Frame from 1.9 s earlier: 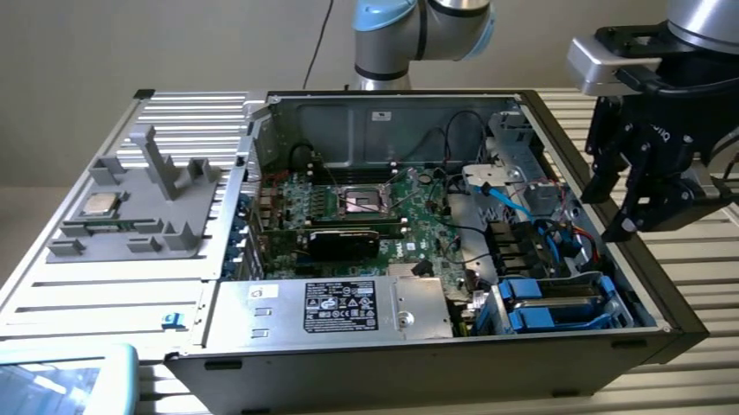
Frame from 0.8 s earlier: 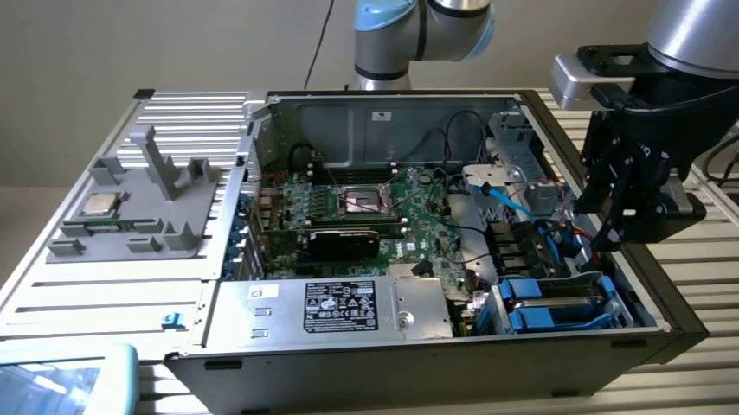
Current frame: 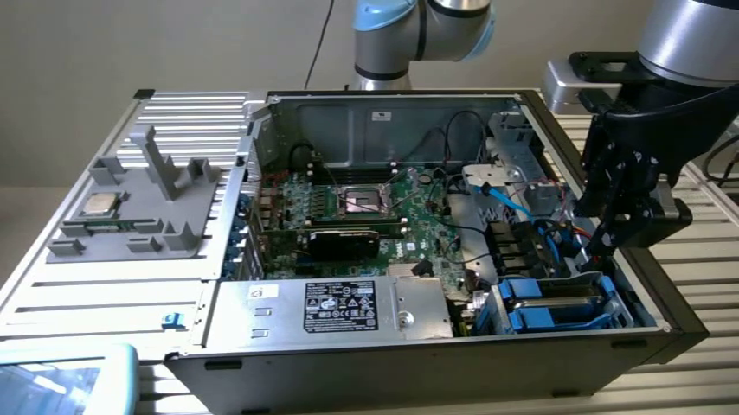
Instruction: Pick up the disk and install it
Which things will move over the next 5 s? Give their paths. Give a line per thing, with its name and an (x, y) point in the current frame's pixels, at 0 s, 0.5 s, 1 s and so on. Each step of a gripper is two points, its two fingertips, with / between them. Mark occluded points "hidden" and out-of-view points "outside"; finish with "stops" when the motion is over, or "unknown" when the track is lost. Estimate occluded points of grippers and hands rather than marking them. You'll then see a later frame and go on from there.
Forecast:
gripper: (585, 215)/(598, 249) (577, 217)/(589, 251) (569, 218)/(579, 251) (565, 217)/(574, 250) (564, 217)/(573, 250) (562, 219)/(569, 251) (563, 219)/(567, 252) (563, 222)/(566, 251) (563, 227)/(565, 246) (556, 223)/(558, 241) (553, 218)/(554, 236)

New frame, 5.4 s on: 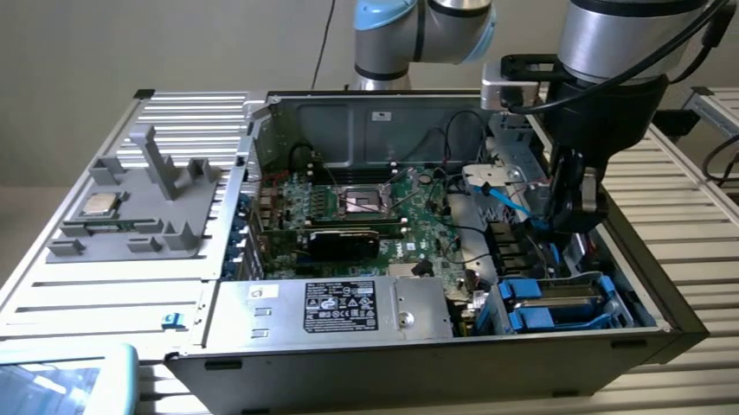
gripper: (554, 219)/(556, 237) (557, 223)/(559, 241) (558, 227)/(561, 245) (559, 230)/(561, 248) (558, 232)/(561, 250) (558, 236)/(561, 255) (558, 238)/(560, 256) (557, 234)/(560, 259) (558, 227)/(563, 259) (565, 218)/(571, 250) (574, 210)/(581, 243)

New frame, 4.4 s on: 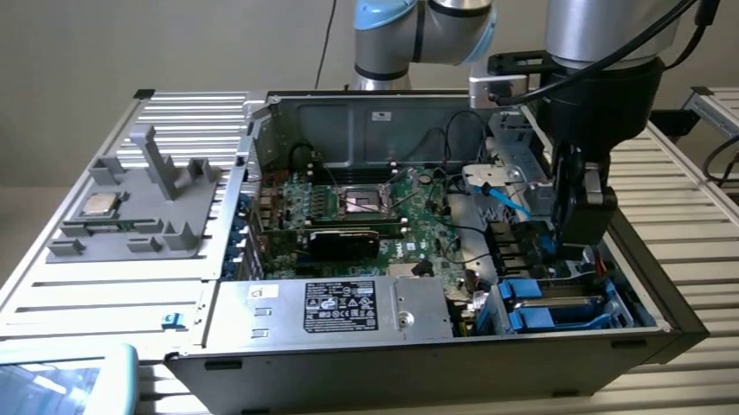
gripper: (564, 219)/(569, 252) (573, 212)/(579, 245) (582, 203)/(590, 237) (591, 204)/(600, 239) (592, 205)/(601, 241) (592, 205)/(601, 241) (592, 205)/(601, 241) (595, 210)/(604, 246) (598, 214)/(606, 253) (600, 218)/(608, 258) (598, 217)/(610, 258)

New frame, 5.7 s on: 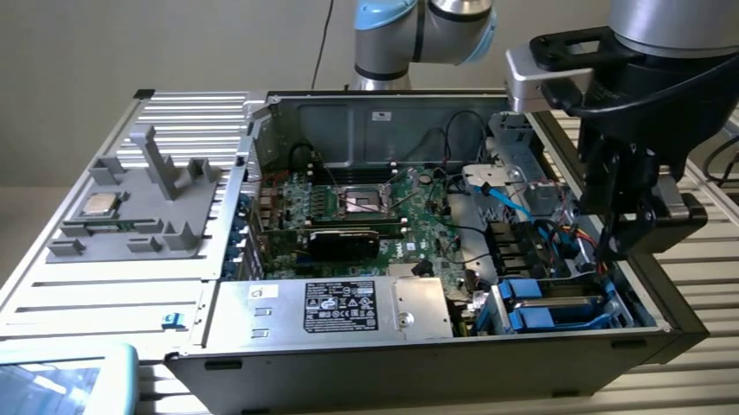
gripper: (592, 212)/(610, 254) (587, 216)/(606, 258) (585, 227)/(604, 271) (585, 233)/(604, 279) (584, 234)/(603, 280) (585, 233)/(604, 278) (585, 232)/(605, 277) (581, 234)/(600, 280) (580, 236)/(598, 283) stops

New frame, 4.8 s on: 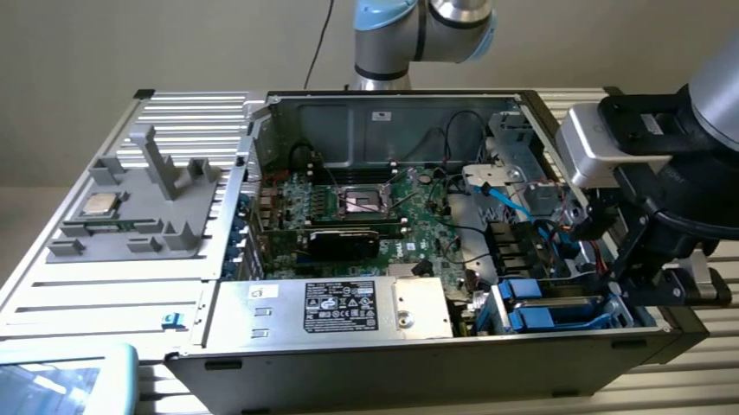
gripper: (585, 238)/(602, 285) (584, 240)/(600, 288) (583, 251)/(593, 283) (584, 260)/(592, 285) (578, 263)/(587, 288) (574, 264)/(584, 288) (575, 264)/(587, 288) (585, 263)/(598, 287) stops

